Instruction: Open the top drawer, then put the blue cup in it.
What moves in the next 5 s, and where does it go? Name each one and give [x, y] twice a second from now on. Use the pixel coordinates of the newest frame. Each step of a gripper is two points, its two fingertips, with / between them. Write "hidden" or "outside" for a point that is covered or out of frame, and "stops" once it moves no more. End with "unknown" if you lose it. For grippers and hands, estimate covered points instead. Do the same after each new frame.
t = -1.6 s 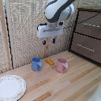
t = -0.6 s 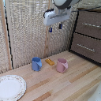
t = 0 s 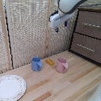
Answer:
brown fabric drawer with metal handle: [90, 24] [90, 24] [90, 24] [90, 24] [90, 24] [90, 24] [90, 24] [90, 24] [90, 24] [90, 25] [88, 26]
gripper: [65, 26]/[58, 31] [69, 25]/[62, 32] [72, 25]/[66, 33] [76, 25]/[70, 33] [81, 23]/[76, 32] [88, 23]/[85, 32] [92, 24]/[88, 33] [92, 23]/[89, 31] [94, 24]/[93, 27] [92, 25]/[91, 27] [86, 27]/[86, 28]

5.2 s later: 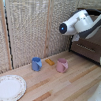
brown fabric drawer with metal handle: [88, 27] [86, 28] [85, 30] [83, 31] stops
gripper: [84, 28]/[84, 29] [79, 31]/[78, 32] [77, 33]/[76, 35] [75, 29]/[73, 35] [71, 30]/[67, 40] [66, 34]/[61, 43] [60, 38]/[54, 45] [52, 39]/[47, 47] [49, 42]/[45, 49] [50, 45]/[45, 51] [54, 48]/[47, 54]

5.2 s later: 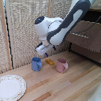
blue cup: [37, 64] [37, 64] [37, 64] [37, 63] [36, 62] [36, 62] [36, 62] [34, 59] [33, 56] [36, 48] [40, 40]
gripper: [54, 49]/[48, 55] [53, 52]/[46, 57] [49, 56]/[41, 59] [44, 57]/[36, 60] [42, 59]/[34, 62] [40, 60]/[36, 62] [39, 61]/[39, 61] [36, 61]/[36, 61] [36, 57]/[36, 57] [40, 48]/[39, 48] [45, 40]/[44, 40]

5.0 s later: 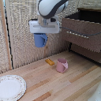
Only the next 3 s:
blue cup: [40, 40] [46, 28] [52, 15] [58, 3] [65, 0] hidden [77, 1]
gripper: [45, 40]/[44, 40] [50, 30]/[50, 30] [57, 17]/[56, 17] [63, 4]/[63, 4] outside outside [83, 1]/[83, 1]

